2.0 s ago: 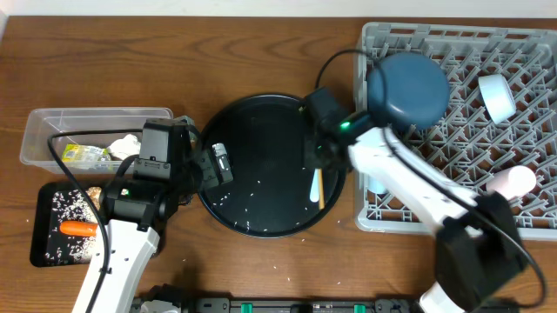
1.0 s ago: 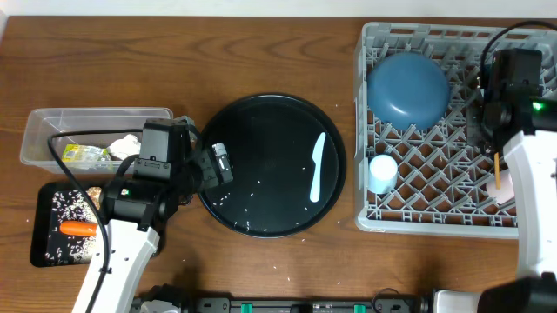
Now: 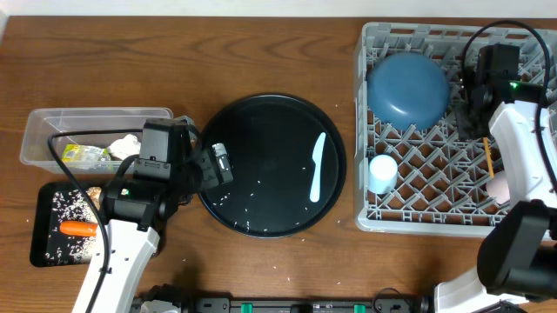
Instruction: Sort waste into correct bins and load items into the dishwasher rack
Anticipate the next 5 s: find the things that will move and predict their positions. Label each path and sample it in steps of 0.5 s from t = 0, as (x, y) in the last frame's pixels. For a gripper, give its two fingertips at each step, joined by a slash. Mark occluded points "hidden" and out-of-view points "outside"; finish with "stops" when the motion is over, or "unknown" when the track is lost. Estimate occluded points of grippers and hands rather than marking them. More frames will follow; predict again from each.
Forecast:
wooden chopsticks: (485, 136) (462, 143) (453, 147) stops
robot's right gripper: (483, 125)/(483, 125) (466, 122)/(493, 119) (456, 107)/(473, 109) (342, 119)/(353, 120) (304, 159)/(314, 159) (302, 165)/(313, 167) (292, 162)/(306, 162) (309, 158)/(313, 158) (318, 170)/(322, 170) stops

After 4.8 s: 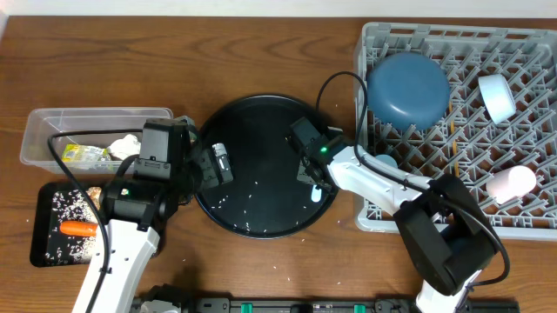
robot's right gripper: (318, 172)/(322, 173) (321, 170)/(321, 170) (318, 162)/(318, 162) (321, 175)/(328, 176) (308, 184)/(322, 187) (313, 186)/(326, 188) (318, 189)/(319, 189) (317, 183)/(317, 183) (320, 180)/(320, 180) (320, 185)/(329, 186) (322, 181)/(322, 181)

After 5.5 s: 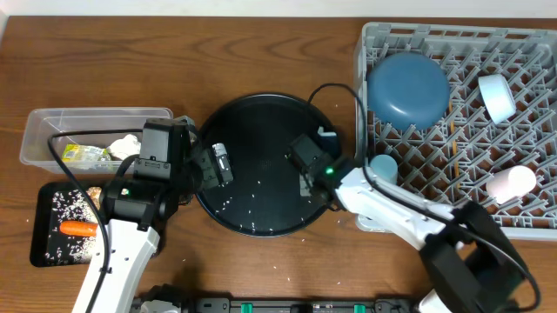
light blue plastic knife: (320, 162) (321, 161) (321, 160) (320, 156) (319, 156) (319, 156) (319, 154) (319, 153) (319, 153) (317, 150) (314, 146)
robot's right gripper: (320, 174)/(323, 174) (325, 135)/(330, 135) (318, 134)/(324, 134) (316, 134)/(321, 135) (318, 132)/(318, 132) (307, 130)/(320, 133) (307, 128)/(320, 130) (307, 124)/(319, 124) (311, 125)/(319, 125) (315, 123)/(315, 123) (314, 122)/(314, 122)

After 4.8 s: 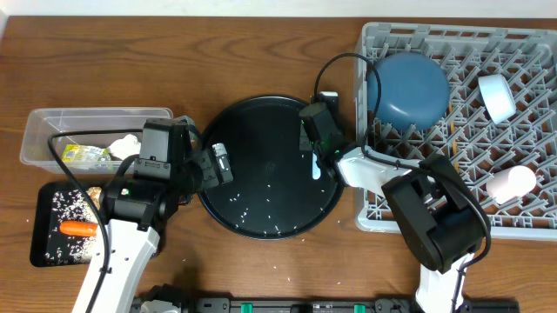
light blue plastic knife: (314, 145) (313, 148) (312, 150) (312, 150) hidden hidden (305, 143) (305, 143) (304, 142) stops
robot's right gripper: (315, 122)/(315, 122) (314, 114)/(314, 114) (310, 115)/(315, 115) (306, 127)/(313, 127) (299, 122)/(312, 122) (300, 120)/(312, 120) (307, 119)/(307, 119) (303, 111)/(308, 111) (297, 123)/(310, 124) (303, 122)/(303, 122) (306, 137)/(316, 137)

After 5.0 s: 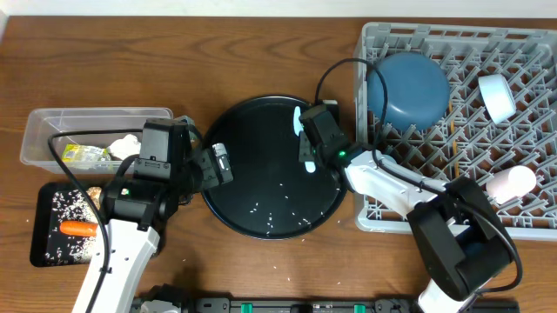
light blue plastic knife: (303, 139) (297, 139) (292, 138) (296, 142) (304, 154) (311, 169) (311, 170) (310, 169) (309, 164) stops
round black tray: (274, 167) (273, 168) (272, 169) (272, 169) (273, 178) (276, 190) (277, 190) stops
robot's right gripper: (306, 138)/(316, 139) (301, 149)/(302, 149) (303, 160)/(303, 160) (304, 169)/(304, 169) (308, 211)/(308, 211) (305, 212)/(305, 212) (308, 152)/(315, 152) (306, 151)/(316, 152) (306, 147)/(309, 148) (305, 147)/(309, 148) (301, 146)/(310, 146)

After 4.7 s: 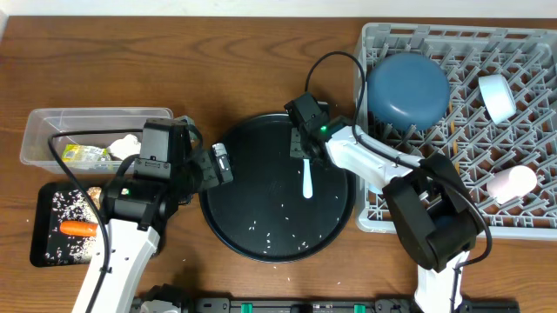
light blue plastic knife: (306, 163) (307, 162) (308, 160) (309, 158) (309, 158) (309, 158) (309, 158) (309, 158) (309, 158) (308, 155) (306, 151)
robot's right gripper: (302, 147)/(309, 148) (302, 145)/(311, 146) (304, 139)/(313, 141) (306, 134)/(315, 135) (306, 125)/(315, 127) (306, 125)/(315, 127) (307, 129)/(315, 131) (307, 127)/(315, 129) (308, 127)/(315, 129) (309, 127)/(315, 129) (311, 125)/(311, 125)

